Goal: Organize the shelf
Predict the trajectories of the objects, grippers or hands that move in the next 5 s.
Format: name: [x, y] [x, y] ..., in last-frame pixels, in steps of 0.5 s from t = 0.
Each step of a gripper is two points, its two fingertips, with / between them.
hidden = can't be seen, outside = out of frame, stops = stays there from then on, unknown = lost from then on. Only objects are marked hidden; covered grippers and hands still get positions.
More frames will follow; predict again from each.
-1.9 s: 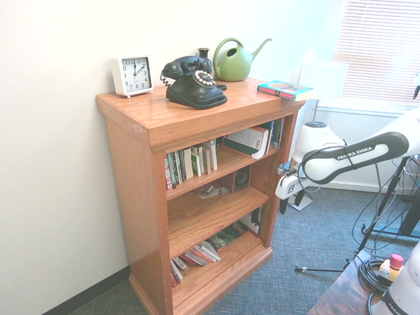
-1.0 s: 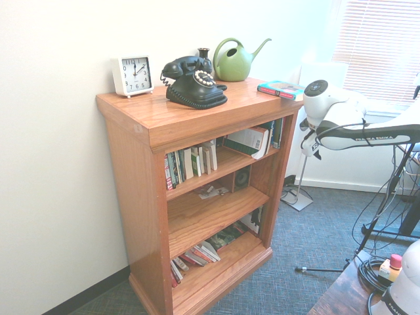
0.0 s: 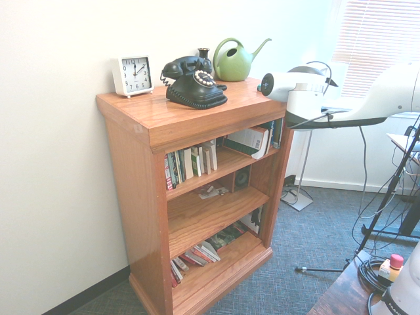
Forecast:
teal and red book: [285, 90] [285, 90] [285, 90] [285, 90] [285, 90] [285, 90] [285, 90] [287, 86] [294, 82] [296, 108] [288, 132]
robot gripper: [331, 106]/[337, 86] [323, 105]/[328, 85] [317, 105]/[322, 84] [314, 104]/[318, 83] [310, 103]/[315, 82] [309, 100]/[312, 86] [308, 98]/[311, 89] [312, 95]/[315, 89] [323, 98]/[325, 93] [318, 130]/[322, 126] [304, 155]/[308, 152]

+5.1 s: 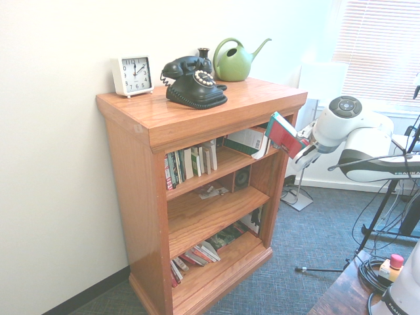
teal and red book: [286, 136] [278, 155] [267, 162] [256, 164] [251, 162] [245, 157] [238, 154] [232, 154] [227, 153] [226, 153] [222, 153]
robot gripper: [301, 160]/[304, 157] [290, 180]/[294, 177] [278, 188]/[282, 185] [267, 189]/[271, 186] [264, 187]/[268, 184] [258, 180]/[262, 177] [250, 176]/[254, 173] [242, 174]/[246, 171] [236, 172]/[240, 169] [232, 171]/[238, 168] [230, 173]/[242, 167]

